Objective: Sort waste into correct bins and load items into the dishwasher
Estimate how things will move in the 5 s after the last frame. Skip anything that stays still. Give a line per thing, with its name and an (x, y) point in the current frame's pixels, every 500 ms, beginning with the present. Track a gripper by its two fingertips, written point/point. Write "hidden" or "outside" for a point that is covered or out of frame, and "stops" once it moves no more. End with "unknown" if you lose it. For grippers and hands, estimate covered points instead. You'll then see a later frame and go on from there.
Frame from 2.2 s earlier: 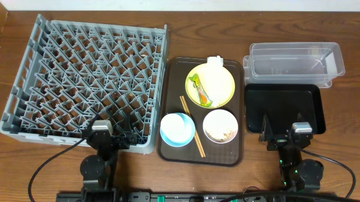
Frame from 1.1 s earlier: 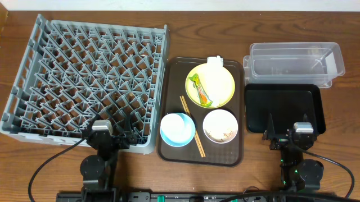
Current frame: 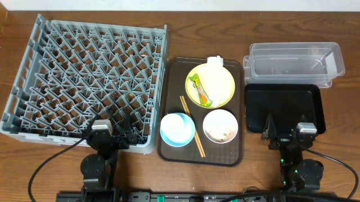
white paper napkin: (215, 81) (215, 81) (215, 81) (215, 81) (215, 81) (215, 81) (216, 80) (268, 57) (276, 61) (284, 64) (290, 67)
green and orange snack wrapper: (200, 90) (200, 90) (200, 90) (200, 90) (200, 90) (200, 90) (200, 90) (200, 89) (200, 89) (201, 89) (206, 85)
robot's right gripper: (270, 114)/(300, 116) (271, 107)/(302, 109) (265, 87)/(294, 89) (256, 76)/(282, 75) (221, 67)/(244, 62) (208, 82)/(224, 80) (217, 84)/(217, 84) (269, 57)/(270, 57) (238, 52)/(252, 55) (199, 85)/(215, 81) (201, 92)/(202, 91)

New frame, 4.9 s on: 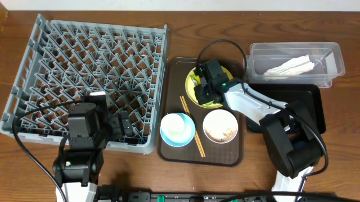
green and orange snack wrapper: (201, 89) (232, 70) (278, 66) stops
pale pink bowl: (220, 126) (220, 126) (220, 126) (220, 126) (220, 126) (222, 120) (236, 111) (257, 103) (272, 101) (286, 102) (296, 94)
rice and food scraps: (222, 132) (222, 132) (222, 132) (222, 132) (222, 132) hidden hidden (265, 109) (272, 112) (280, 116) (285, 116)
robot's right gripper: (197, 93)/(204, 91) (236, 62)/(236, 62) (269, 40)/(283, 49) (218, 107)/(233, 104) (201, 129)/(211, 124) (208, 128)/(208, 128) (225, 104)/(225, 104) (255, 94)/(255, 94) (274, 94)/(274, 94) (296, 95)/(296, 95) (304, 88)/(304, 88)

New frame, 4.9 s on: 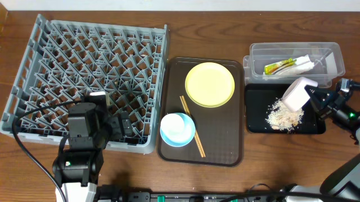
pale pink bowl: (299, 94) (283, 94) (279, 93) (275, 92) (252, 90) (222, 65) hidden hidden (214, 85) stops
white cup: (173, 126) (173, 126) (173, 126) (173, 126) (173, 126) (173, 126) (173, 126) (173, 126) (175, 122) (182, 102) (185, 75)
robot's left gripper: (97, 116)/(126, 113) (97, 117)/(126, 113) (97, 117)/(127, 114) (97, 118)/(127, 114) (97, 118)/(127, 114) (97, 118)/(127, 114) (97, 118)/(127, 114) (97, 118)/(127, 114) (97, 118)/(127, 114) (102, 113)/(131, 108) (141, 74)/(159, 78)
robot's right gripper: (306, 87)/(306, 87) (278, 91)/(278, 91) (283, 83)/(283, 83) (278, 91)/(278, 91) (250, 85)/(250, 85) (205, 82)/(205, 82) (199, 96)/(204, 93) (182, 105)/(190, 98) (181, 123)/(182, 122) (196, 85)/(196, 85) (193, 69)/(193, 69)

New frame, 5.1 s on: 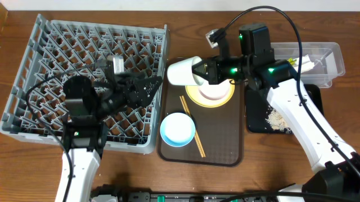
white cup: (185, 72) (175, 78) (172, 80) (172, 80) (173, 80) (172, 79) (154, 72) (129, 80) (104, 93) (102, 99) (103, 105)
robot's left gripper: (146, 72)/(161, 77) (160, 72)/(166, 82) (173, 79)/(177, 89) (173, 78)/(176, 90) (173, 78)/(175, 88) (172, 77)/(175, 88) (151, 75)/(157, 80) (117, 94)/(130, 86) (93, 106)/(109, 95) (96, 114)/(112, 103) (99, 116)/(115, 105)
robot's right gripper: (190, 70)/(190, 70) (178, 75)/(178, 75) (173, 78)/(173, 78) (174, 78)/(174, 78) (174, 80)/(174, 80) (174, 81)/(175, 80) (199, 64)/(201, 64) (227, 87)/(231, 87) (246, 78)/(252, 78) stops

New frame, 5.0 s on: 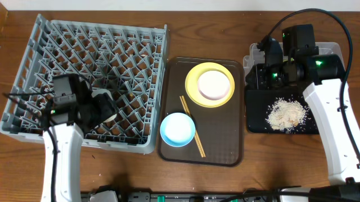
white cup: (103, 105) (108, 114) (107, 108) (107, 110) stops
light blue bowl: (178, 130) (178, 130) (178, 130) (178, 130) (178, 130) (178, 130) (176, 130) (174, 114) (146, 80) (124, 69) (117, 76)
robot's left gripper: (99, 117)/(115, 106) (106, 130)/(121, 119) (102, 118)/(116, 106) (96, 112)/(115, 97) (110, 99)/(135, 90) (162, 112)/(183, 114) (185, 134)/(195, 137) (193, 127)/(194, 127) (157, 72)/(158, 72) (121, 62)/(121, 62) (92, 78)/(96, 65)
robot's right gripper: (247, 79)/(253, 79) (247, 81)/(253, 81) (247, 82)/(253, 81) (245, 82)/(255, 82) (244, 81)/(272, 81) (267, 76)/(296, 87) (267, 77)/(297, 88) stops

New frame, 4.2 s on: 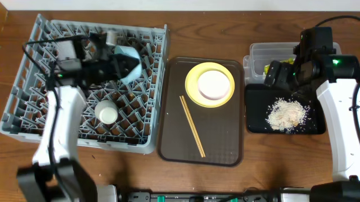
pale pink bowl: (214, 85) (214, 85) (214, 85) (214, 85) (214, 85) (214, 85) hidden (205, 85) (151, 46) (145, 45) (129, 50)
light blue bowl: (128, 65) (121, 72) (114, 79) (109, 85) stops
robot's left gripper: (137, 61)/(138, 61) (111, 66)/(113, 61) (79, 77)/(86, 63) (117, 73)/(138, 66) (181, 60)/(206, 68) (215, 89)/(231, 101) (210, 94)/(217, 100) (209, 95)/(210, 96) (167, 49)/(168, 50) (147, 40)/(147, 39) (122, 44)/(124, 38)
robot's right gripper: (267, 79)/(297, 90) (267, 79)/(297, 90) (267, 79)/(297, 90) (273, 81)/(304, 92) (297, 87)/(327, 103) stops

